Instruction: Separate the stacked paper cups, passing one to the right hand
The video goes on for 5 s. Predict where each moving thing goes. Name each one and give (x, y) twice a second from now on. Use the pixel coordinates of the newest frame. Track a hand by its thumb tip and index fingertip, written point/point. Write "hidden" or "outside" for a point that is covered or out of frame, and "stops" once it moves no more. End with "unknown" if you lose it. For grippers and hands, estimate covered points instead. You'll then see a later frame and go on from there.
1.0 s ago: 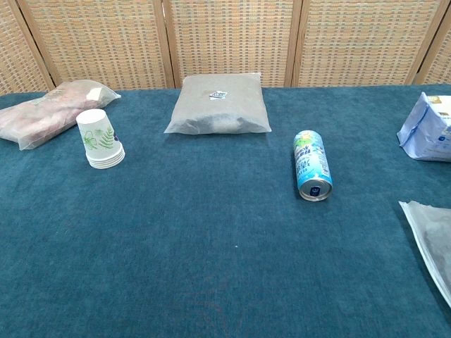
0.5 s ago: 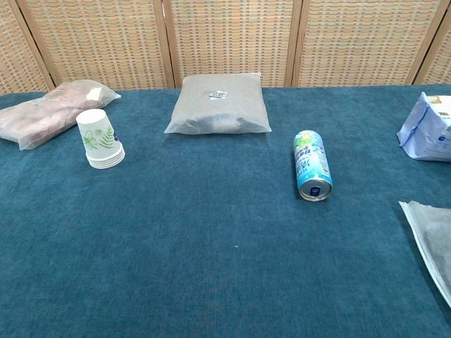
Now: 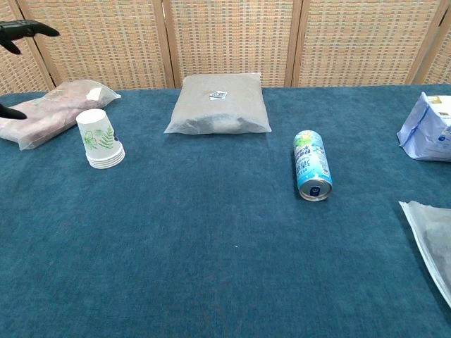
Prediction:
white paper cup with green leaf print: (99, 136) (99, 136) (99, 136) (99, 136) (100, 133) (110, 108) (137, 72) (188, 61) (259, 50) (304, 48) (311, 52)
nested white paper cups with blue flower print: (101, 142) (101, 142) (101, 142) (101, 142) (103, 139) (114, 113) (145, 75) (198, 62) (270, 51) (316, 49) (324, 53)
left robot hand: (26, 117)/(58, 34) (71, 142)/(106, 79) (89, 144)/(116, 99) (89, 144)/(109, 111) (94, 142)/(107, 111) (102, 115)/(106, 84) (127, 76)/(120, 51) (178, 61)/(172, 57) (249, 48)/(240, 49) (295, 44)/(284, 47) (303, 48)/(291, 51)
right robot hand: outside outside outside outside outside outside outside outside (428, 42)/(417, 0) (411, 39)/(395, 0) (378, 43)/(361, 0)

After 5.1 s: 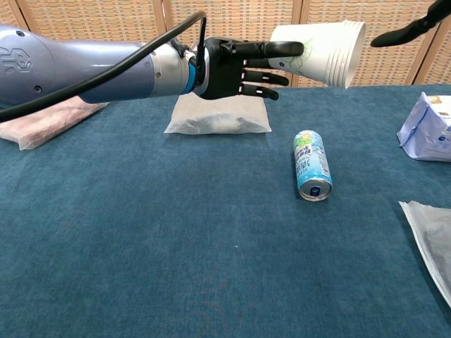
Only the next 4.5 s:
white paper cup with green leaf print: (311, 53) (313, 53) (313, 51) (313, 50) (314, 51) (316, 51) (302, 53) (241, 54) (152, 70) (79, 106)
nested white paper cups with blue flower print: (324, 54) (326, 54) (326, 51) (326, 49) (327, 50) (329, 50) (339, 48) (374, 54) (389, 91) (401, 143)
left robot hand: (303, 49)/(291, 51) (305, 49)/(293, 53) (306, 48)/(293, 54) (306, 49)/(294, 54) (307, 51)/(295, 54) (308, 49)/(296, 54) (298, 51)/(287, 55) (234, 52)/(225, 52) (143, 73)/(142, 53) (69, 113)/(82, 81)
right robot hand: (371, 44)/(354, 0) (354, 43)/(339, 9) (349, 39)/(338, 16) (348, 41)/(341, 23) (348, 43)/(346, 27) (351, 42)/(350, 28) (363, 38)/(362, 24) (404, 42)/(406, 30) (420, 81)/(423, 72) (422, 126)/(400, 105)

